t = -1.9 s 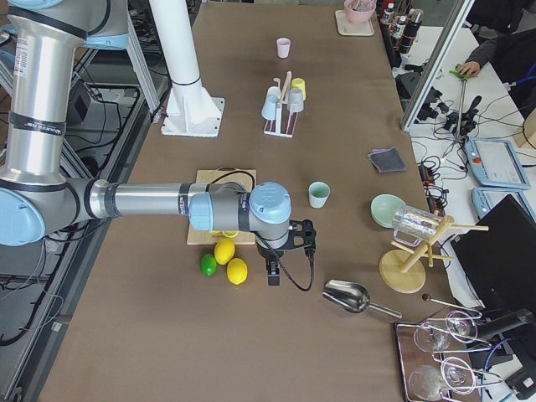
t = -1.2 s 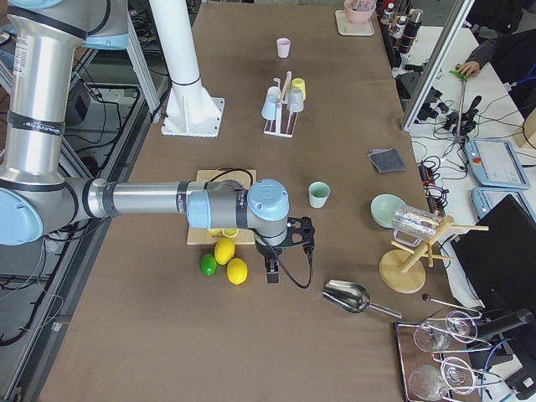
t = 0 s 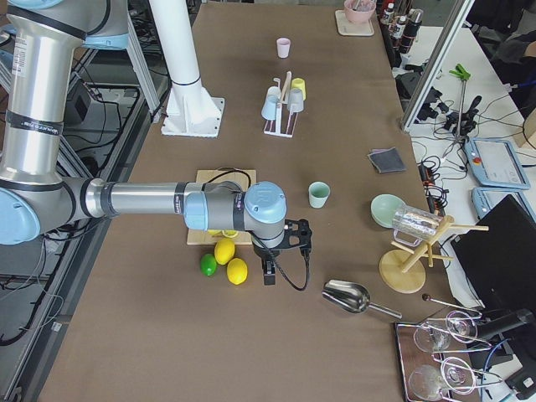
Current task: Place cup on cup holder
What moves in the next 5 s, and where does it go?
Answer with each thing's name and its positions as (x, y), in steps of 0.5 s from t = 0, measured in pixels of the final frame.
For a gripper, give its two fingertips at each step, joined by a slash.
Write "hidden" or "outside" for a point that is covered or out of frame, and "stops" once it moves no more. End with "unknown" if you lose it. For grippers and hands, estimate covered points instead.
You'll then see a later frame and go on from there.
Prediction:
robot's left gripper: outside outside outside outside outside/(305, 8) (306, 12)/(302, 21) (300, 22)/(296, 32) (300, 27)/(294, 37) (297, 38)/(288, 47) stops
robot's right gripper: (269, 249)/(270, 278) (270, 248)/(272, 278) (270, 248)/(272, 278) (272, 247)/(274, 276) (274, 245)/(277, 275) (274, 245)/(277, 275) (281, 242)/(284, 271) (304, 227)/(311, 254) (316, 208)/(324, 234) (324, 185)/(330, 209) (331, 170)/(336, 191)

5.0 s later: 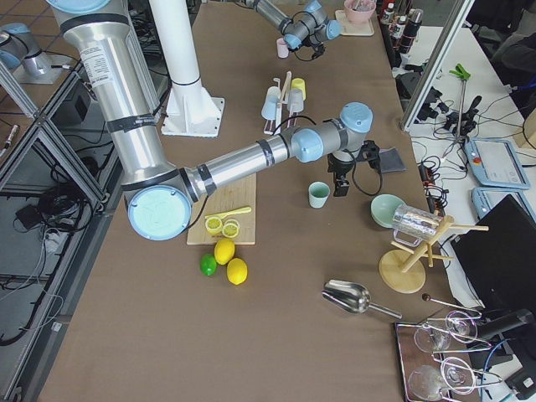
pink cup: (283, 48) (283, 48) (283, 48) (283, 47) (283, 46) (288, 40) (291, 36) (291, 40) (290, 43) (287, 45) (280, 46)
robot's left gripper: (297, 42)/(287, 50) (294, 45)/(284, 51) (290, 47)/(281, 52) (288, 45)/(279, 50) (286, 43)/(278, 48) (292, 35)/(285, 40) (295, 41)/(290, 44) (293, 42)/(286, 43) (298, 44)/(289, 45) (289, 43)/(278, 44) (279, 41)/(269, 43)
robot's right gripper: (331, 169)/(337, 191) (334, 158)/(341, 178) (326, 156)/(333, 173) (327, 165)/(339, 181) (330, 171)/(342, 187) (327, 172)/(338, 188) (318, 174)/(329, 189) (316, 178)/(330, 193) (312, 185)/(328, 198) (307, 188)/(323, 201) (307, 192)/(324, 205)

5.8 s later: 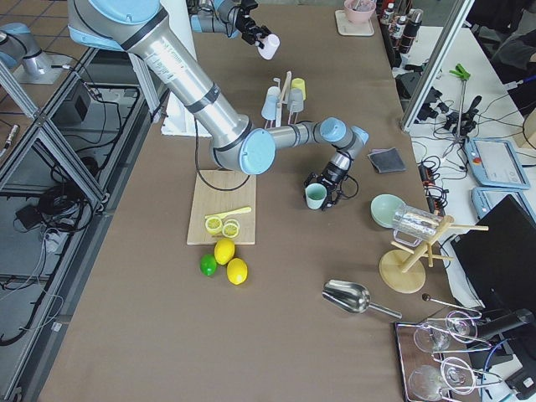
pink cup: (268, 47) (274, 53) (279, 59) (283, 63) hidden hidden hidden hidden hidden hidden hidden
mint green cup: (315, 196) (324, 187) (333, 178) (338, 165) (332, 141) (327, 121) hidden hidden hidden (300, 65) hidden
robot's left gripper: (273, 45)/(264, 49) (275, 53)/(266, 58) (283, 59)/(274, 64) (287, 62)/(279, 67) (286, 65)/(278, 71) (283, 71)/(275, 77) (282, 71)/(273, 78) (283, 63)/(271, 71) (285, 50)/(272, 57) (296, 40)/(285, 46) (293, 23)/(289, 30)
robot's right gripper: (303, 198)/(321, 210) (307, 201)/(320, 210) (318, 193)/(331, 203) (333, 167)/(347, 176) (336, 137)/(351, 145) (321, 119)/(336, 128) (315, 100)/(328, 109) (304, 76)/(317, 86) (297, 62)/(310, 70) (296, 59)/(309, 67) (288, 65)/(300, 73)

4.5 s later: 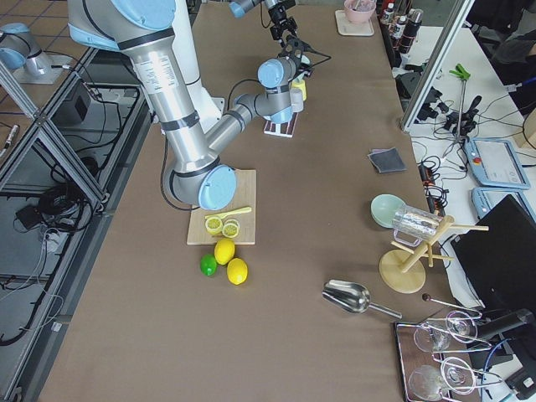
mint green cup: (300, 65) hidden hidden hidden hidden hidden hidden hidden (295, 104) (294, 109) (294, 110)
robot's left gripper: (296, 40)/(284, 47) (293, 24)/(289, 31) (291, 6)/(292, 15) outside outside outside outside outside outside stops
robot's right gripper: (297, 59)/(310, 66) (288, 65)/(300, 72) (292, 70)/(304, 77) (298, 73)/(310, 80) (300, 78)/(312, 84) (302, 80)/(314, 87) (299, 83)/(312, 89) (298, 84)/(311, 91) (296, 85)/(309, 91) (294, 84)/(307, 91) (292, 80)/(310, 89)

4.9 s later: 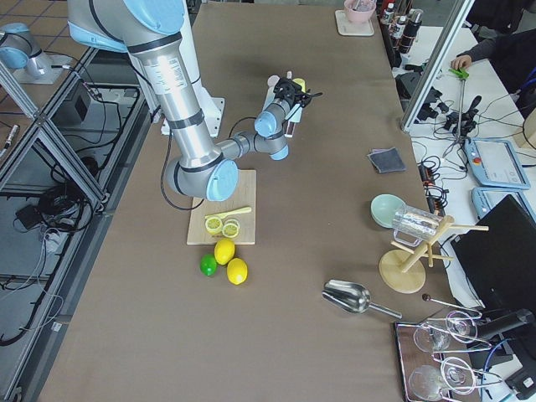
robot's right gripper: (291, 80)/(309, 90) (300, 74)/(319, 83) (305, 67)/(324, 77) (311, 72)/(329, 84) (322, 95)/(335, 110) (322, 144)/(328, 161) (304, 196)/(305, 217) (297, 244)/(296, 272) (297, 264)/(295, 294) (301, 258)/(296, 288) (301, 255)/(295, 285)

